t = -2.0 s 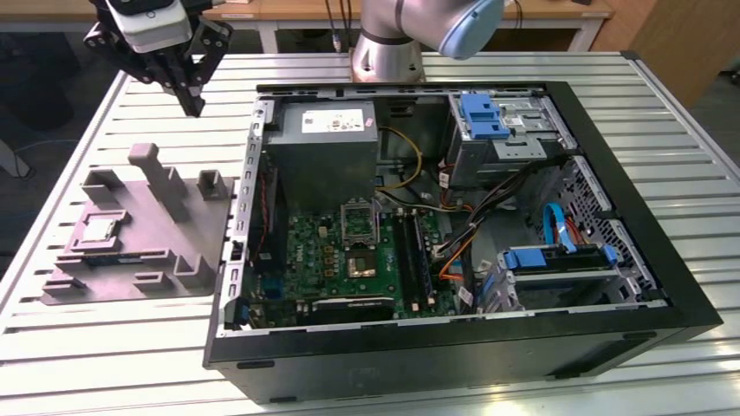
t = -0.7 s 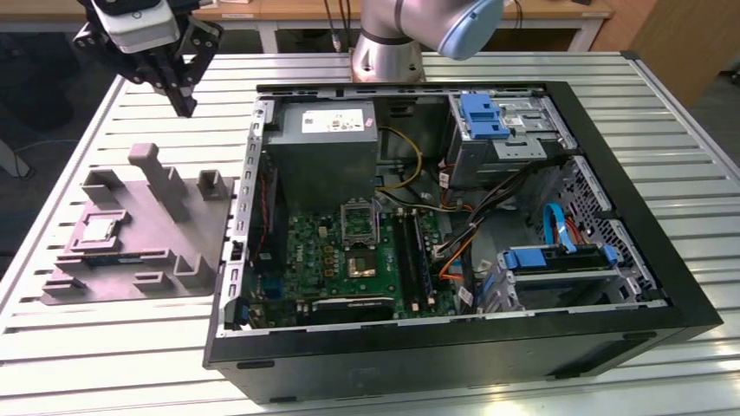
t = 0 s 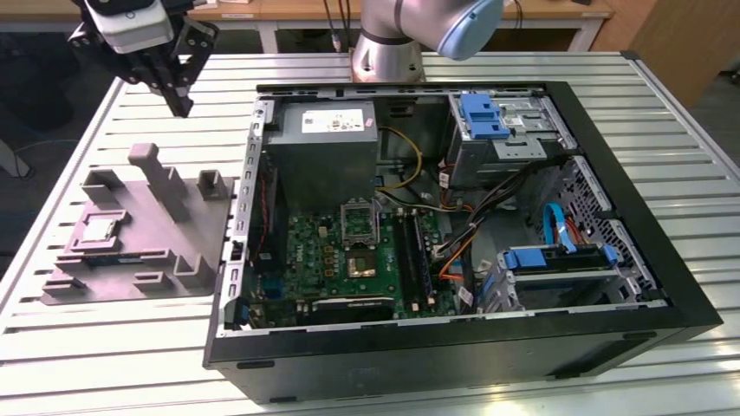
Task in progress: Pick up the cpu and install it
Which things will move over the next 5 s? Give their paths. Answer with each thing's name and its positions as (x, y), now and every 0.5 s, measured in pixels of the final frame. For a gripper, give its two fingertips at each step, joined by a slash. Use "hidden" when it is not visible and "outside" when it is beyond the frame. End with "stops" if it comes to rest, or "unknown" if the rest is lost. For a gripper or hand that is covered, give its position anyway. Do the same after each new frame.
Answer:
gripper: (187, 118)/(187, 118) (184, 118)/(183, 118) (181, 118)/(180, 118) (178, 118)/(178, 118) (175, 118)/(175, 118) (173, 118)/(172, 118) (172, 118)/(172, 118) (171, 119)/(170, 119) (169, 119)/(168, 119) stops

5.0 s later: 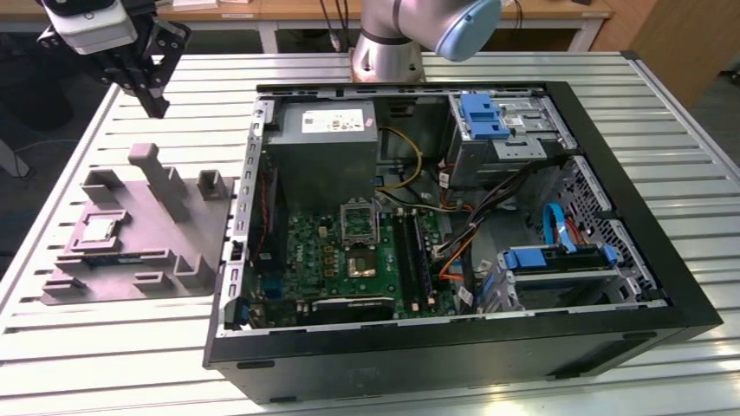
gripper: (163, 119)/(163, 119) (162, 119)/(162, 119) (160, 119)/(160, 119) (159, 119)/(158, 119) (157, 119)/(157, 119) (155, 119)/(155, 119) (151, 119)/(151, 119) (151, 119)/(150, 119) (146, 120)/(145, 120) (141, 120)/(140, 120) (140, 120)/(139, 120)

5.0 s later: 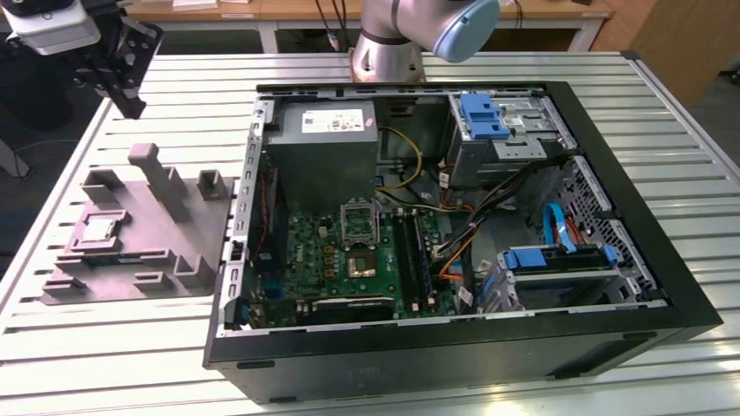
gripper: (140, 120)/(139, 120) (138, 120)/(138, 120) (137, 120)/(137, 120) (136, 120)/(136, 120) (135, 120)/(135, 120) (133, 120)/(133, 120) (129, 121)/(128, 121) (129, 121)/(128, 121) (126, 121)/(125, 121) (112, 121)/(112, 121) (91, 123)/(90, 123)

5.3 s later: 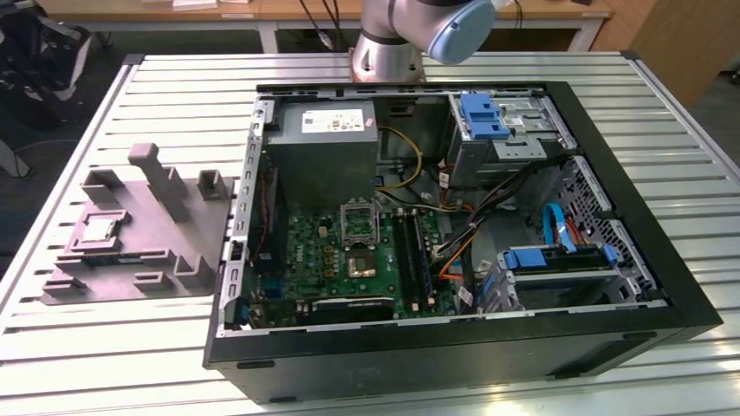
gripper: (77, 123)/(77, 123) (55, 125)/(55, 125) (34, 126)/(33, 126) (22, 127)/(22, 127) (22, 127)/(22, 127) (22, 127)/(22, 127) (23, 127)/(20, 127) (33, 127)/(10, 127) (41, 125)/outside (47, 125)/outside (51, 130)/outside

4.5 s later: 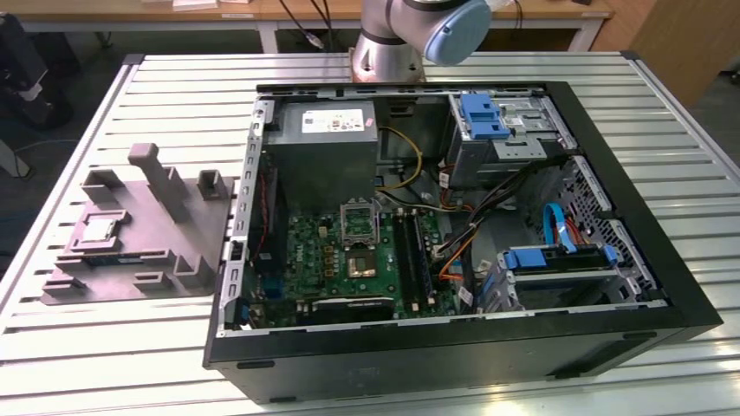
gripper: (47, 125)/outside (51, 130)/outside (54, 133)/outside (57, 137)/(2, 139) (58, 137)/(2, 139) (58, 138)/(3, 140) (59, 141)/(4, 142) stops

